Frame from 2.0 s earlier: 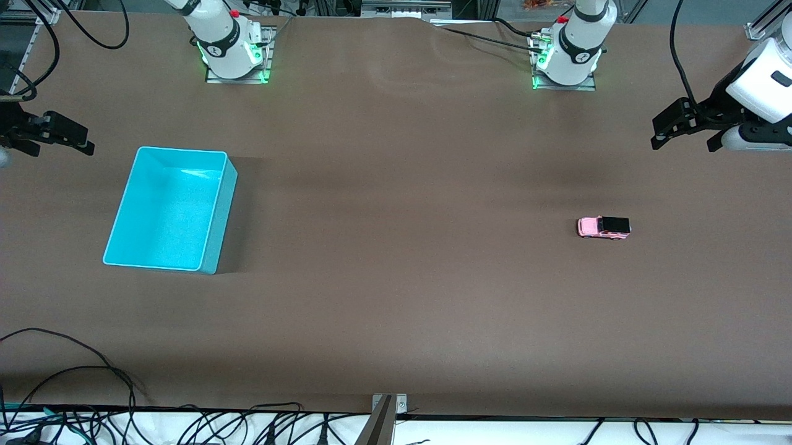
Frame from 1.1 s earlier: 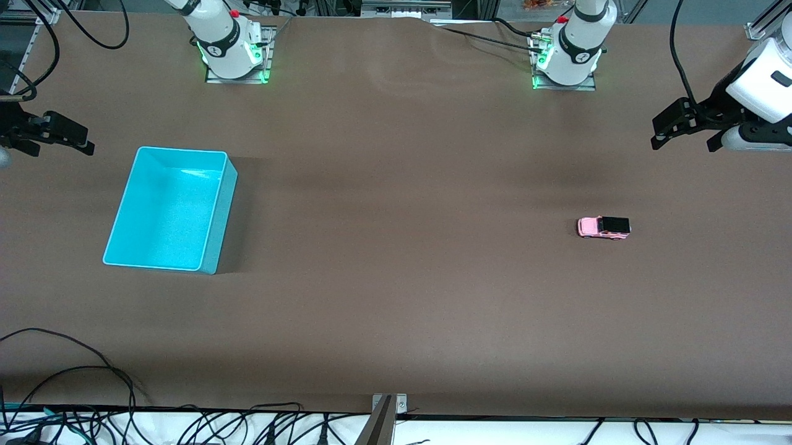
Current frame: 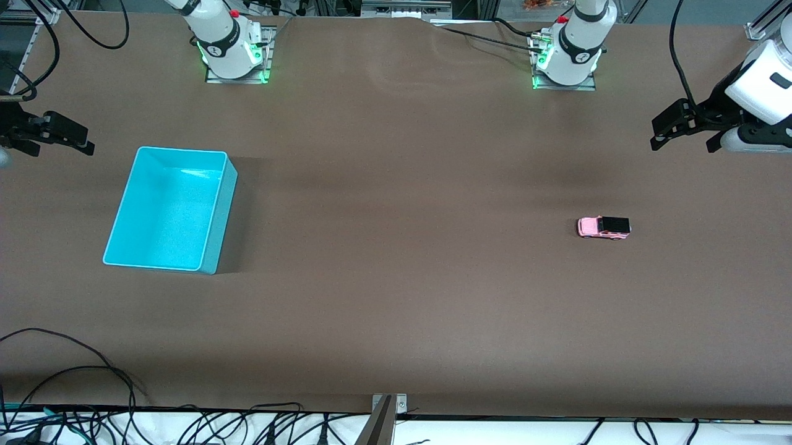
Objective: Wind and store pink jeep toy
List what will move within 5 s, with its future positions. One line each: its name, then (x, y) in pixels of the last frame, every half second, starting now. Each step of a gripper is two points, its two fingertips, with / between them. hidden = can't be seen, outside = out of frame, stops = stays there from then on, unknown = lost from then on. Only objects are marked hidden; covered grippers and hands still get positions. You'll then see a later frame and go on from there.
robot's left gripper: (655, 145)/(706, 147) (654, 144)/(706, 146) (648, 128)/(701, 132) (618, 148)/(666, 153) (623, 147)/(670, 162) (641, 153)/(676, 185) (656, 173)/(676, 212) (631, 193)/(638, 229) (617, 201)/(618, 233) (618, 212)/(619, 243) (613, 214)/(614, 239)

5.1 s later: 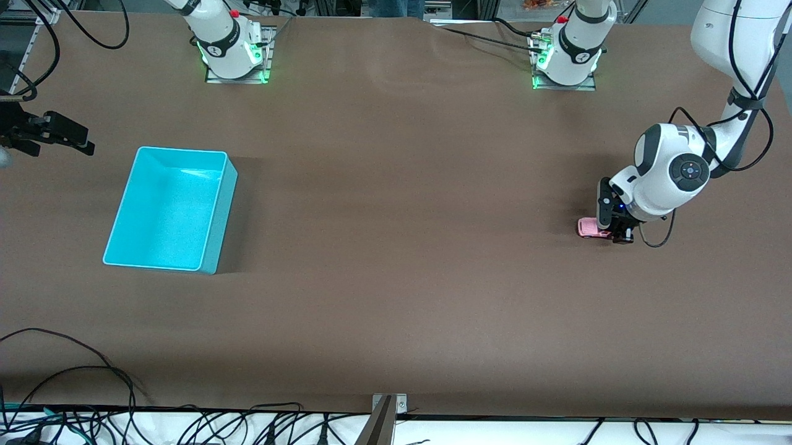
pink toy jeep: (604, 227) (603, 226) (618, 227) (643, 226) (668, 224) (683, 223) (688, 222) (666, 223) (628, 224) (559, 225) (467, 225)
robot's left gripper: (613, 216)/(612, 237) (611, 219)/(611, 235) (625, 220)/(625, 236) (664, 221)/(665, 237) (682, 218)/(684, 234) (692, 215)/(695, 231) (697, 214)/(701, 231) (718, 202)/(724, 235) (734, 209)/(742, 245) (714, 211)/(725, 250) (681, 202)/(690, 243)

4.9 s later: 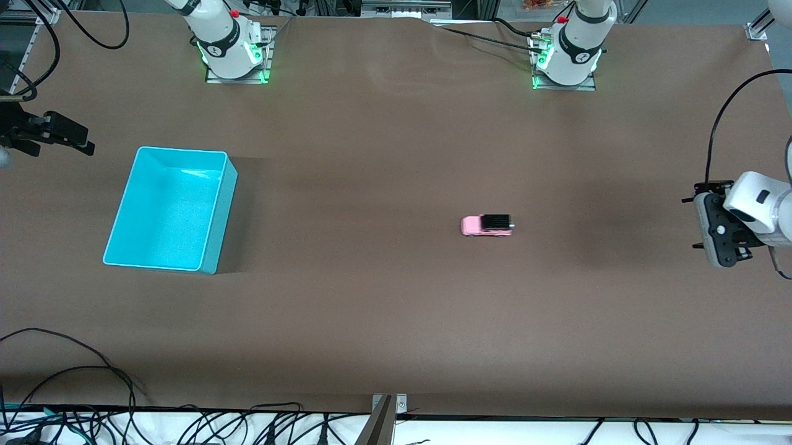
pink toy jeep: (488, 225) (386, 225) (290, 224) (249, 224) stops
robot's left gripper: (687, 201)/(697, 243) (664, 192)/(676, 234) (652, 178)/(672, 219) (652, 176)/(680, 215) (644, 165)/(685, 193) (639, 165)/(686, 183) (641, 153)/(684, 169) (644, 157)/(689, 167) (673, 158)/(723, 167) (685, 156)/(736, 165) (686, 151)/(737, 160)
robot's right gripper: (40, 151)/(90, 150) (40, 151)/(90, 150) (40, 151)/(90, 150) (40, 151)/(90, 150) (60, 154)/(109, 151) (92, 184)/(135, 162) (152, 220)/(172, 181) (202, 232)/(211, 195) (228, 237)/(235, 203) (246, 237)/(251, 205) (249, 231)/(251, 215)

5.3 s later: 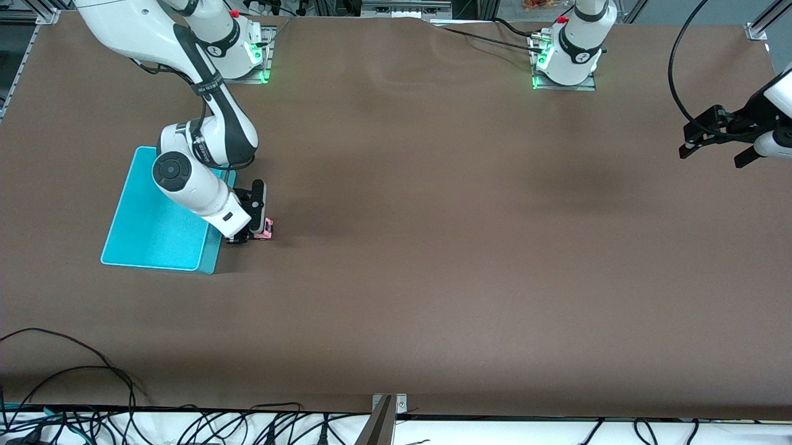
pink toy jeep: (249, 227) (232, 226) (170, 203) (150, 193) (179, 182) (188, 179) stops
robot's left gripper: (683, 154)/(734, 162) (681, 150)/(731, 158) (679, 152)/(730, 160) (679, 154)/(729, 162) (683, 165)/(734, 173) stops
robot's right gripper: (249, 236)/(251, 220) (233, 238)/(234, 219) (160, 213)/(163, 191) (146, 203)/(147, 183) (178, 191)/(179, 173) (187, 186)/(188, 170) (191, 190)/(193, 169) (182, 204)/(186, 173) (134, 216)/(149, 178) (83, 205)/(123, 177) (38, 180)/(90, 169)

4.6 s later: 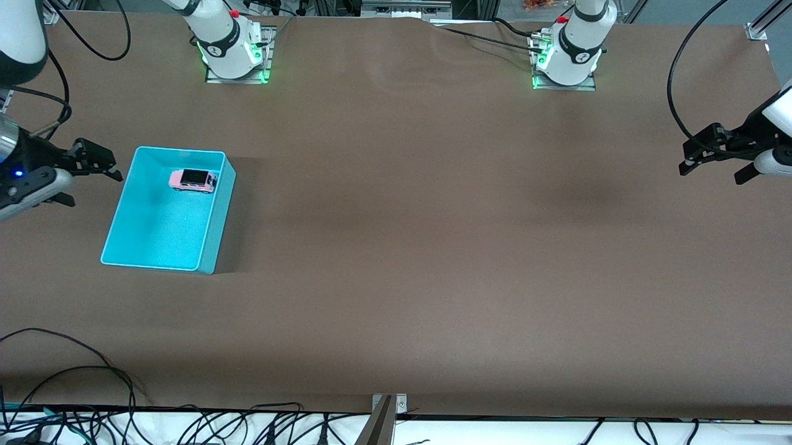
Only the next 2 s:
robot's right gripper: (75, 201)/(118, 178) (37, 176)/(89, 169) (25, 134)/(78, 134) (31, 125)/(82, 124) (32, 129)/(83, 128)

